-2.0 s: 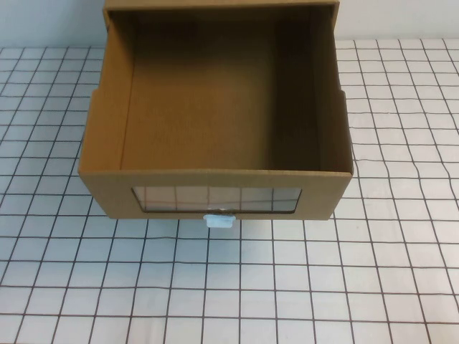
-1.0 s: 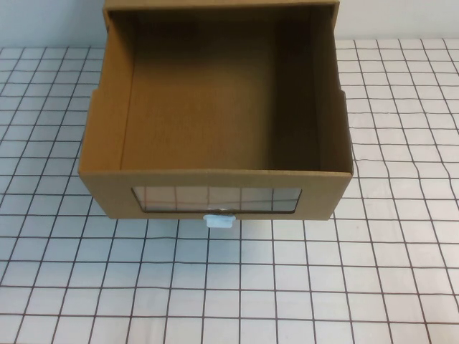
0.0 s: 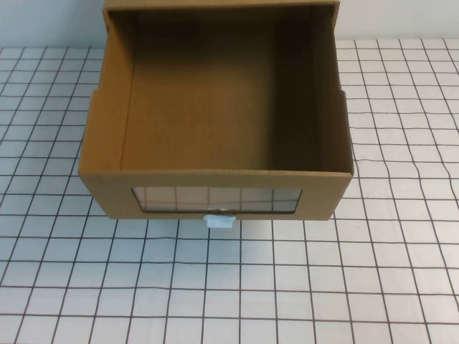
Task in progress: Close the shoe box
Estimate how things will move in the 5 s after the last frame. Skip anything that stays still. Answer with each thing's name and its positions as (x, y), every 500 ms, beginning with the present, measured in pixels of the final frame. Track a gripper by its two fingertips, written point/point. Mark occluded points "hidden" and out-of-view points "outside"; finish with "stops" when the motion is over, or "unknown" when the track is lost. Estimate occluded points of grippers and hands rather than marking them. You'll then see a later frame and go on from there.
right gripper: outside outside outside outside outside outside (405, 135)/(409, 153) (324, 198)/(327, 215) (237, 259)/(238, 274) (205, 255)/(205, 269) (214, 195)/(212, 206)

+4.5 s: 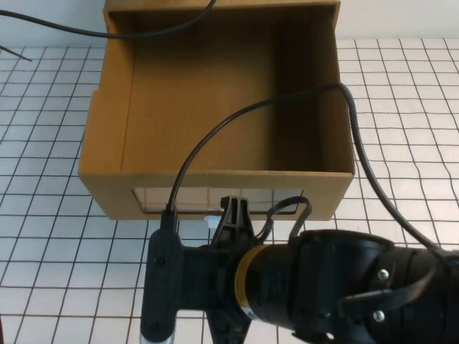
brown cardboard shoe box drawer: (216, 115) (218, 117) (212, 100) (217, 88) (218, 83) (221, 79) (223, 73) (222, 68) (222, 65) (223, 60) (223, 59)
right gripper: (205, 255)/(205, 269) (214, 195)/(212, 206) (204, 143)/(202, 153) (212, 129)/(211, 140) (190, 166)/(188, 178) (196, 143)/(194, 154) (210, 94)/(208, 104) (211, 62)/(210, 71) (205, 51)/(204, 61) (204, 55)/(202, 64) (204, 50)/(203, 59)

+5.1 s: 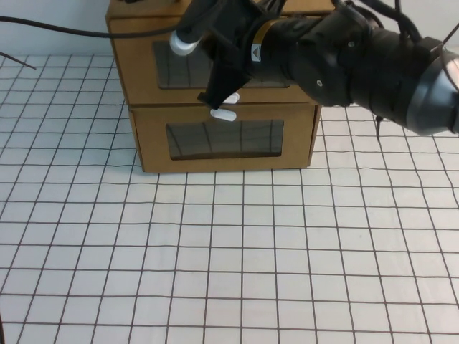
right gripper: (204, 49)/(203, 58) (226, 52)/(225, 62) (285, 23)/(283, 32) outside outside outside outside outside outside outside outside

